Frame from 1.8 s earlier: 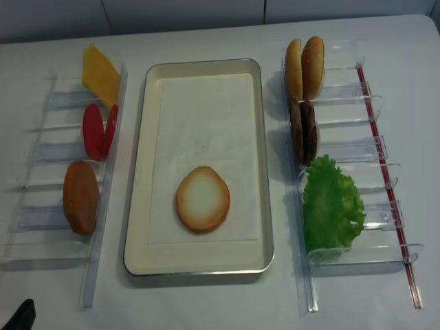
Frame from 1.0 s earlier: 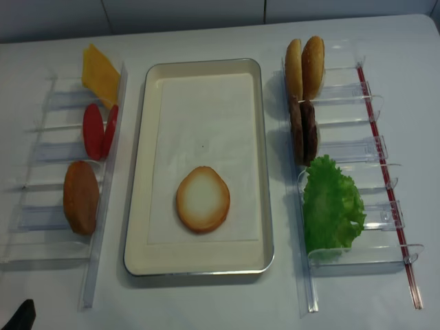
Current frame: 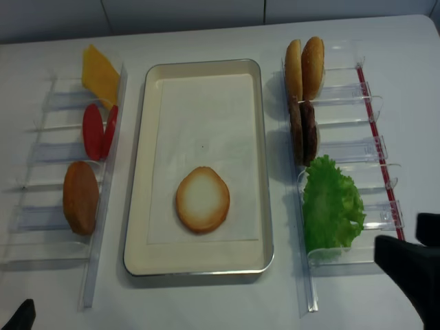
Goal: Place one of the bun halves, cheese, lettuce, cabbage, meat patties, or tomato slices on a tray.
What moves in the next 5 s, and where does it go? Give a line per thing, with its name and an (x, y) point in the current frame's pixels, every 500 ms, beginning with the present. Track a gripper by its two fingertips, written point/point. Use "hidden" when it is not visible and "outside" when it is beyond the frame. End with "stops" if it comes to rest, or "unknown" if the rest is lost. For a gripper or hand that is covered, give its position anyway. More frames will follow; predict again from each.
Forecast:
round green lettuce leaf: (324, 205) (324, 205) (324, 205) (324, 205) (324, 205) (324, 205) (323, 205) (322, 192) (298, 176) (263, 164) (197, 174)
right gripper: (375, 257)/(377, 240) (350, 232)/(350, 215) (329, 208)/(327, 192) (322, 201)/(322, 186) (310, 191)/(312, 180) (313, 196)/(322, 187) (318, 202)/(325, 195) (322, 191)/(325, 184) (299, 176)/(301, 168) (261, 164)/(263, 156) (195, 173)/(196, 166)

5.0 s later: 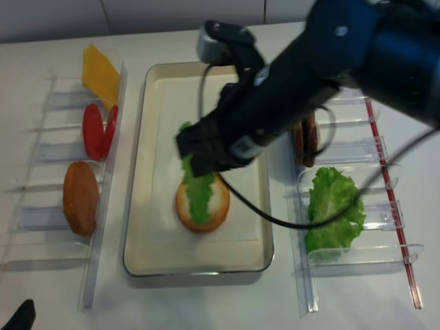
round green lettuce leaf: (197, 174) (174, 190) (181, 197) (188, 198) (194, 198) (197, 198) stops
right gripper: (195, 173)/(196, 166) (168, 188)/(169, 182) (186, 190)/(186, 184) (188, 194)/(191, 188) (190, 198)/(197, 191) (190, 186)/(203, 186) (190, 169)/(209, 179) (207, 140)/(231, 141) (230, 120)/(259, 114) (288, 154)/(317, 158) (362, 201)/(382, 242)

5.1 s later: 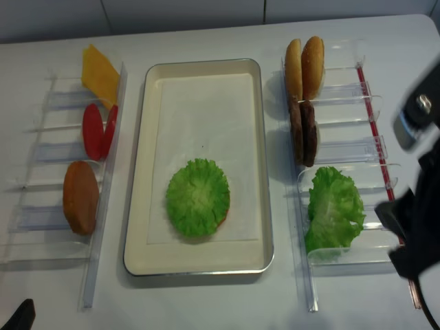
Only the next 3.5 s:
right gripper: (380, 212)/(397, 263) (397, 260)/(416, 315) outside outside outside outside outside outside

